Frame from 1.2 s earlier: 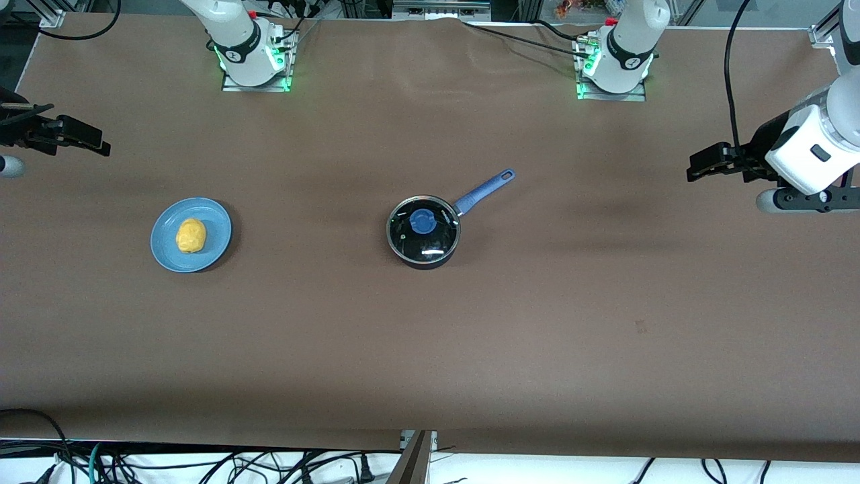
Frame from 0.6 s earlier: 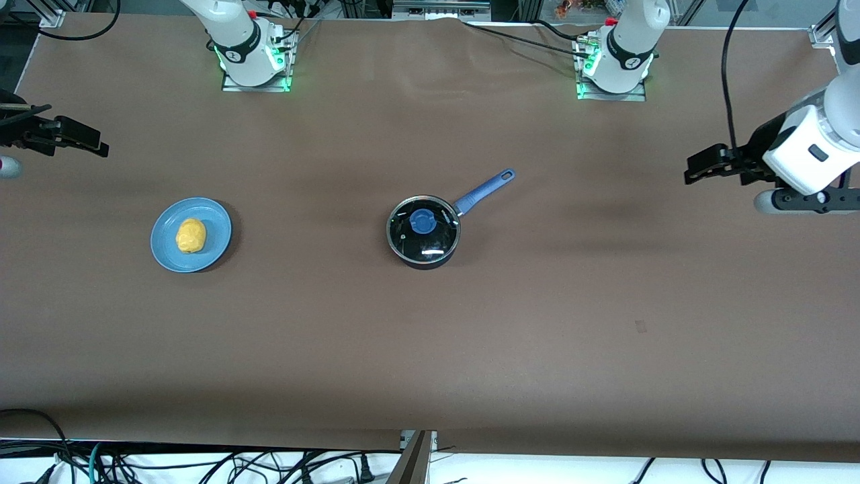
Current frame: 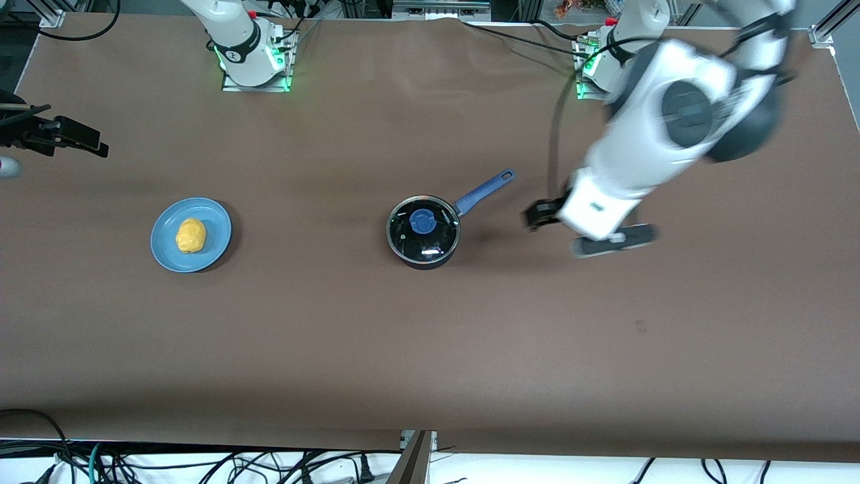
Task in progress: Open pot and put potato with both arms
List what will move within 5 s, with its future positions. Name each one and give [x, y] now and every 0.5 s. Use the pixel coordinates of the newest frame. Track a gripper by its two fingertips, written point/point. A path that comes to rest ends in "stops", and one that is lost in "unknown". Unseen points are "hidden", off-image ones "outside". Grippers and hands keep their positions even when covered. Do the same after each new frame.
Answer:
glass pot lid with blue knob: [423, 229] [423, 229] [423, 229] [423, 229] [423, 229] [422, 229] [450, 245] [541, 275] [595, 285] [603, 284] [605, 284]
yellow potato: [191, 235] [191, 235] [191, 235] [191, 235] [191, 235] [191, 235] [185, 237] [183, 227] [249, 217] [358, 214] [417, 220]
robot's left gripper: [535, 225]/[579, 217] [438, 243]/[478, 232] [411, 238]/[448, 228] [406, 232]/[442, 221] [408, 228]/[436, 219] [410, 227]/[433, 220] [420, 228]/[444, 223] [545, 274]/[571, 276] [601, 283]/[624, 288] [598, 279]/[627, 285] [627, 252]/[669, 261]
robot's right gripper: [55, 151]/[105, 152] [63, 152]/[111, 153] [79, 179]/[125, 181] [112, 209]/[154, 211] [149, 225]/[186, 226] [163, 237]/[198, 239] [177, 239]/[200, 240] [164, 229]/[189, 231] [224, 213]/[247, 224] [344, 211]/[362, 229] [416, 218]/[431, 234]

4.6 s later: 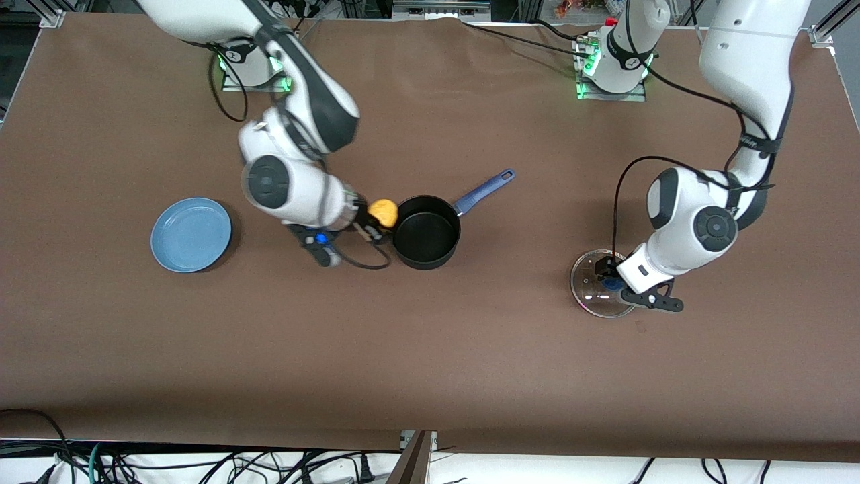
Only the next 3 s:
yellow potato: [380, 214] [426, 222] stops
robot's left gripper: [600, 277]/[634, 284] [636, 242]/[680, 250] [693, 192]/[743, 194] [711, 180]/[764, 180] stops
robot's right gripper: [369, 214]/[386, 232] [415, 218]/[431, 235] [418, 219]/[433, 235] [416, 218]/[439, 242] [368, 222]/[396, 250] [229, 224]/[268, 246] [111, 219]/[158, 223]

